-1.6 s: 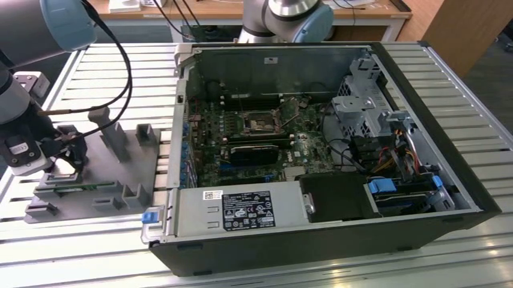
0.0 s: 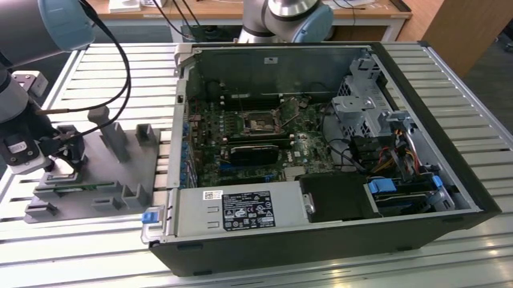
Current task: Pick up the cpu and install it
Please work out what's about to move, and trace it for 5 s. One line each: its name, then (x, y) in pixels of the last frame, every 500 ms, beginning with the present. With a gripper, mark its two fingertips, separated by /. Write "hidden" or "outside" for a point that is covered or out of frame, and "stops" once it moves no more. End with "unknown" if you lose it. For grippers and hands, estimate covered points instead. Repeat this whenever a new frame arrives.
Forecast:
silver square CPU: (62, 168) (60, 167) (58, 165) (57, 164) (55, 162) (53, 161) (52, 159) (50, 158) (48, 156) (47, 154) (45, 152)
gripper: (79, 176)/(55, 177) (79, 176)/(55, 177) (77, 174)/(53, 175) (74, 171)/(50, 172) (73, 170)/(48, 171) (72, 169)/(48, 170) (70, 167)/(45, 168) (69, 165)/(43, 166) (67, 163)/(41, 164) (65, 161)/(39, 162) (64, 160)/(38, 161)

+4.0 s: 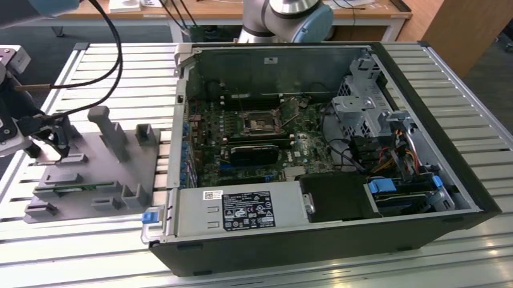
silver square CPU: (48, 156) (47, 154) (45, 152) (44, 151) (43, 150) (42, 149) (40, 148) (39, 146) (38, 145) stops
gripper: (67, 163)/(41, 164) (65, 161)/(39, 162) (64, 160)/(38, 161) (63, 158)/(36, 160) (61, 157)/(35, 158) (60, 156)/(34, 157) (59, 155)/(33, 156) (58, 154)/(32, 155) stops

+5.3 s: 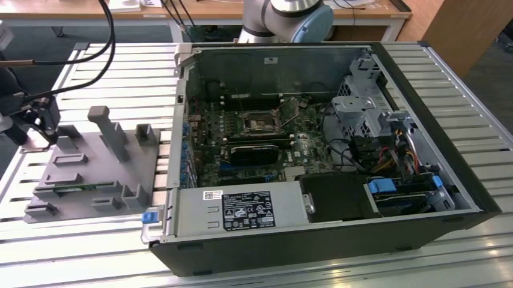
silver square CPU: (35, 143) (34, 142) (33, 141) (32, 140) (31, 139) (30, 138) (29, 137) (28, 136) (27, 135) stops
gripper: (56, 151)/(28, 152) (55, 150)/(28, 151) (54, 150)/(27, 151) (53, 149)/(26, 150) (53, 148)/(25, 149) (52, 147)/(24, 148) (51, 146)/(23, 147) (50, 145)/(22, 146) (49, 144)/(20, 145) stops

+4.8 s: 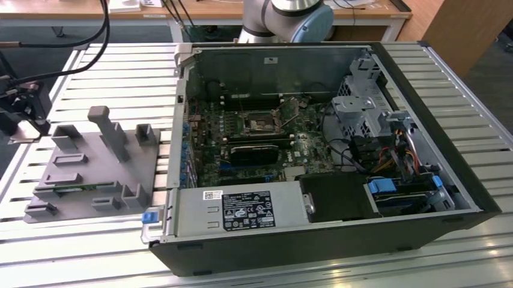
silver square CPU: (25, 134) (24, 133) (23, 132) (22, 130) (20, 129) (19, 127) (17, 125) (15, 123) (13, 121) (10, 118) (7, 115)
gripper: (47, 142)/(19, 143) (47, 142)/(18, 143) (46, 141)/(17, 142) (45, 140)/(16, 141) (44, 138)/(14, 139) (42, 137)/(13, 138) (41, 136)/(11, 137) (39, 133)/(9, 134) (37, 131)/(7, 132) (35, 128)/(4, 129) (32, 125)/(1, 126)

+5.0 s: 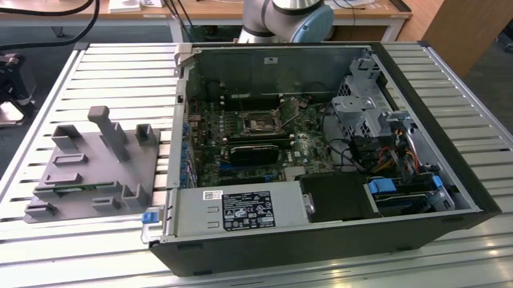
gripper: (32, 125)/(1, 126) (29, 123)/outside (27, 120)/outside (22, 115)/outside (17, 109)/outside (13, 104)/outside (8, 99)/outside (3, 94)/outside outside outside outside

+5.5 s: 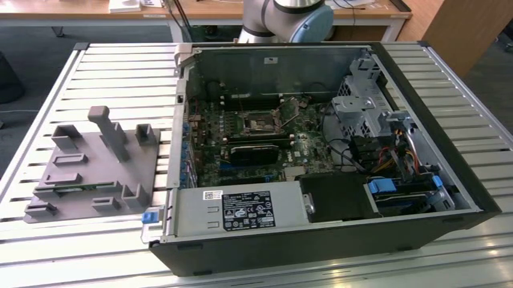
silver square CPU: hidden hidden hidden hidden hidden (7, 52) (24, 52) (34, 52) (41, 52) (47, 51) (54, 51)
gripper: outside outside outside (1, 66)/outside (22, 67)/outside (42, 67)/(4, 67) (56, 67)/(19, 67) (66, 67)/(29, 67) (72, 66)/(35, 66) (77, 66)/(41, 66) (83, 66)/(47, 66)

